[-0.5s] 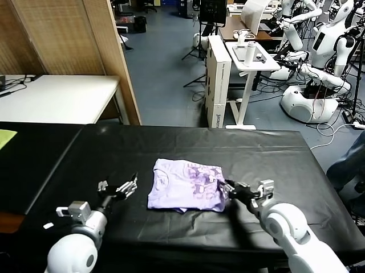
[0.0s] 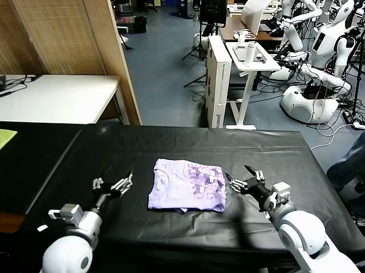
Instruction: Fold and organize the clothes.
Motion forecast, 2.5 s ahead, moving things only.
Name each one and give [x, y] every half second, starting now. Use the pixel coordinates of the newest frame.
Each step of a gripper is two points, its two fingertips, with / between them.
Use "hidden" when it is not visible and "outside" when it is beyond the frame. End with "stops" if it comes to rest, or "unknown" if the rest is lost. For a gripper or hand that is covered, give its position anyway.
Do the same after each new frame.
robot's left gripper: [113, 167]/[136, 167] [105, 166]/[129, 166] [94, 182]/[119, 182] [94, 196]/[119, 195] [93, 201]/[118, 200] [94, 208]/[118, 207]
robot's right gripper: [244, 165]/[223, 171] [251, 167]/[229, 173] [263, 176]/[239, 182] [265, 188]/[241, 193] [266, 190]/[242, 196] [266, 194]/[241, 200]

